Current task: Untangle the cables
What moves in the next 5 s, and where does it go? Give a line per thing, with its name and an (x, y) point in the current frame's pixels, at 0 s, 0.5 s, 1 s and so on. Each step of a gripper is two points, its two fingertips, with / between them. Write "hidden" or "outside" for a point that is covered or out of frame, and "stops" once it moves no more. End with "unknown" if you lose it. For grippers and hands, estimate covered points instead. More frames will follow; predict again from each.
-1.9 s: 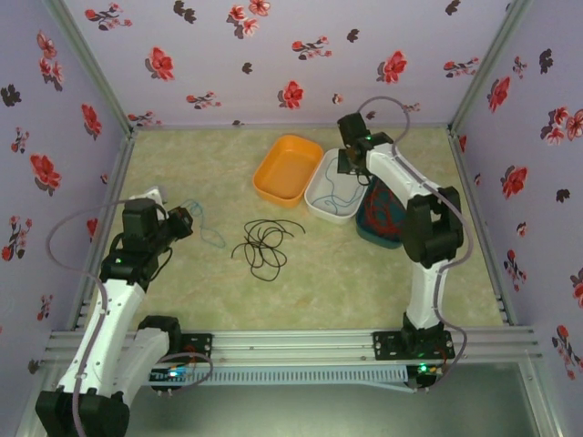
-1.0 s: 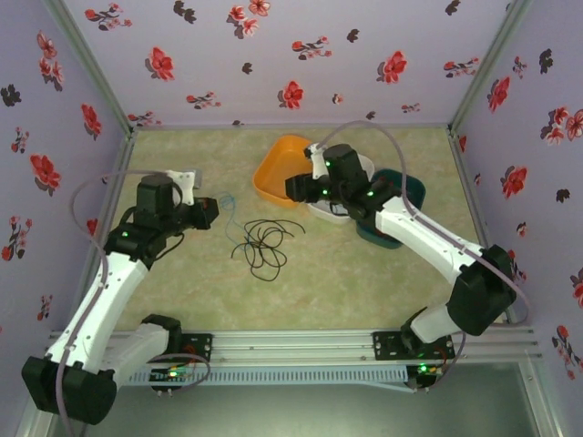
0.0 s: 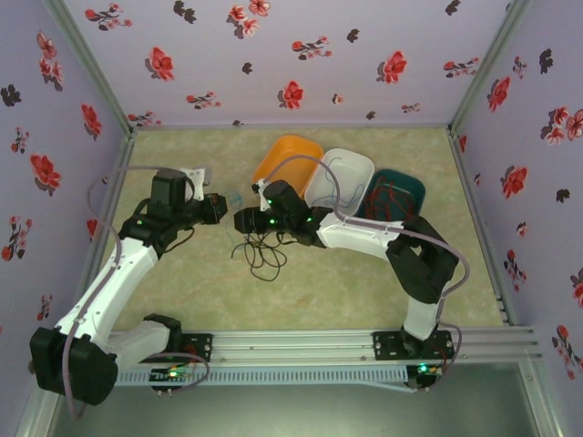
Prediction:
thin blue cable: (232, 215) (233, 211) (240, 208) (254, 206) (269, 204) (270, 205) (266, 204) (261, 200) (260, 190) (291, 171) (330, 153)
robot's left gripper: (226, 202)/(226, 202) (224, 202)/(224, 201) (222, 202)/(222, 202) (208, 212)/(212, 212) (197, 214)/(210, 213) (218, 201)/(242, 199) (234, 199)/(254, 201) (250, 199)/(257, 199) (229, 198)/(229, 198) (212, 222)/(236, 210) (211, 226)/(236, 214)
robot's right gripper: (235, 221)/(249, 219) (227, 227)/(244, 222) (247, 210)/(247, 210) (267, 200)/(268, 199) (282, 192)/(282, 191) (279, 193)/(279, 193) (273, 191)/(274, 191) (269, 190)/(270, 189) (288, 181)/(289, 181) (326, 162)/(327, 162) (350, 131)/(351, 132)

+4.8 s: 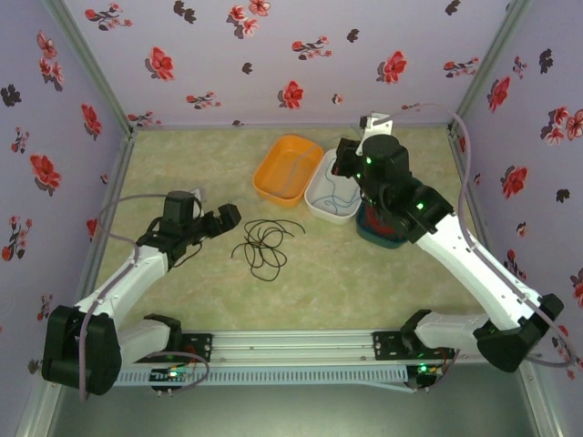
thin blue cable: (314, 158) (355, 145) (367, 148) (360, 163) (353, 178) (353, 182) (345, 185) (336, 189) (332, 190) stops
robot's left gripper: (211, 225)/(236, 214) (207, 231)/(232, 219) (201, 240)/(228, 228) (200, 238)/(227, 226) (199, 240)/(226, 228) (199, 240)/(226, 228) (199, 240)/(226, 228) (199, 240)/(226, 228) (199, 240)/(226, 228) (202, 238)/(229, 226) (226, 234)/(243, 225)
robot's right gripper: (345, 140)/(346, 140) (362, 119)/(363, 119) (385, 94)/(386, 94) (375, 100)/(376, 100) (367, 117)/(367, 117) (365, 130)/(366, 130) (356, 137)/(357, 137) (344, 156)/(344, 156) (341, 168)/(351, 169) (336, 172)/(350, 173) (295, 221)/(310, 219)

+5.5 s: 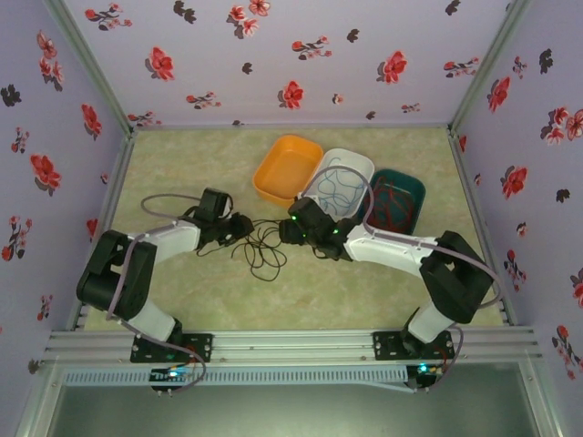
black cable: (270, 233) (262, 222) (253, 207) (243, 190) (253, 167) (273, 154) (283, 158) (288, 168) stops
robot's left gripper: (247, 232)/(252, 229) (248, 216)/(248, 216) (236, 199)/(236, 199) (222, 185)/(222, 185) (230, 160)/(230, 160) (258, 140)/(258, 140) (273, 149)/(275, 148) (264, 153)/(280, 148) (219, 170)/(248, 160) (185, 228)/(213, 211) (180, 240)/(206, 222)
robot's right gripper: (285, 228)/(304, 227) (277, 242)/(296, 240) (279, 248)/(296, 246) (281, 248)/(295, 245) (286, 248)/(299, 246) (302, 211)/(324, 210) (317, 204)/(347, 204) (316, 208)/(344, 207) (289, 223)/(308, 220) (286, 249)/(298, 247) (279, 256)/(289, 253)

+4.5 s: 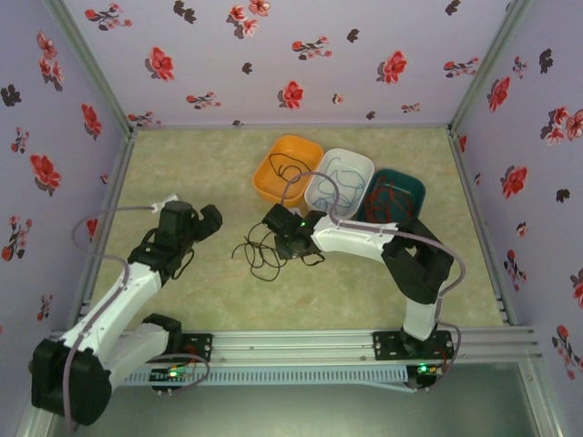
black cable: (264, 242) (264, 242) (269, 246) (271, 244) (271, 236) (272, 230) (274, 232) (287, 228) (315, 206) (318, 196) (305, 180)
black cable: (261, 259) (261, 259) (263, 262) (265, 259) (264, 251) (263, 244) (263, 245) (244, 236) (220, 248) stops
robot's left gripper: (184, 229)/(212, 212) (180, 240)/(206, 222) (180, 242)/(207, 224) (181, 242)/(208, 224) (206, 249)/(232, 235) (238, 249)/(255, 242) (251, 246)/(253, 245) (225, 240)/(225, 240) (199, 251)/(199, 251) (199, 252)/(200, 252) (203, 249)/(203, 249)
robot's right gripper: (285, 250)/(297, 247) (280, 256)/(289, 253) (286, 259)/(291, 258) (299, 264)/(301, 264) (298, 258)/(298, 258) (290, 238)/(290, 238) (291, 240)/(291, 240) (321, 223)/(321, 223) (340, 213)/(341, 213) (345, 199)/(346, 199) (326, 165)/(327, 165)

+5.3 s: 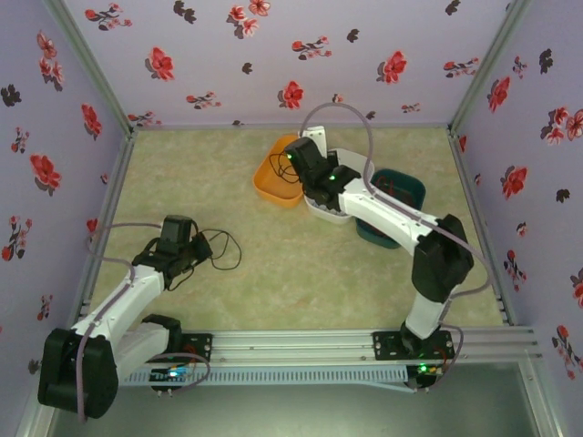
black cable: (297, 170) (291, 171) (289, 174) (288, 177) stops
black cable: (221, 248) (222, 248) (223, 249) (223, 246) (225, 236) (227, 225) (232, 217) (239, 209) (248, 206) (257, 199) (266, 175)
robot's left gripper: (204, 248)/(205, 248) (206, 248)/(206, 248) (207, 249)/(208, 248) (208, 249)/(208, 249) (209, 248)/(209, 248) (212, 229)/(213, 229) (217, 212)/(217, 212) (217, 212)/(218, 212) (214, 221)/(214, 221) (223, 204)/(223, 204) (230, 169)/(230, 169)
robot's right gripper: (320, 156)/(320, 156) (314, 154)/(314, 154) (306, 168)/(306, 168) (295, 174)/(303, 173) (289, 178)/(306, 176) (282, 201)/(302, 198) (251, 224)/(270, 218) (258, 214)/(260, 214) (281, 188)/(283, 188) (293, 190)/(311, 187) (320, 191)/(356, 188)

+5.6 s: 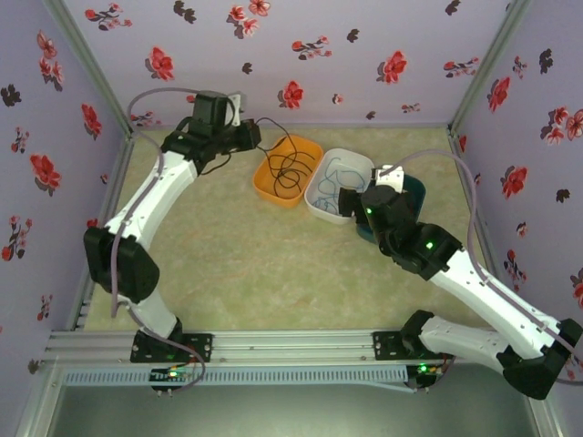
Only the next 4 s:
black cable: (276, 147) (291, 155) (290, 158) (287, 162) (287, 163) (291, 159) (294, 157) (294, 162) (293, 166)
robot's left gripper: (258, 134)/(258, 134) (281, 144)/(281, 144) (276, 148)/(276, 148) (267, 156)/(267, 155) (264, 152)/(264, 152) (267, 142)/(267, 142) (275, 147)/(276, 147) (270, 157)/(275, 155) (272, 171)/(280, 168)

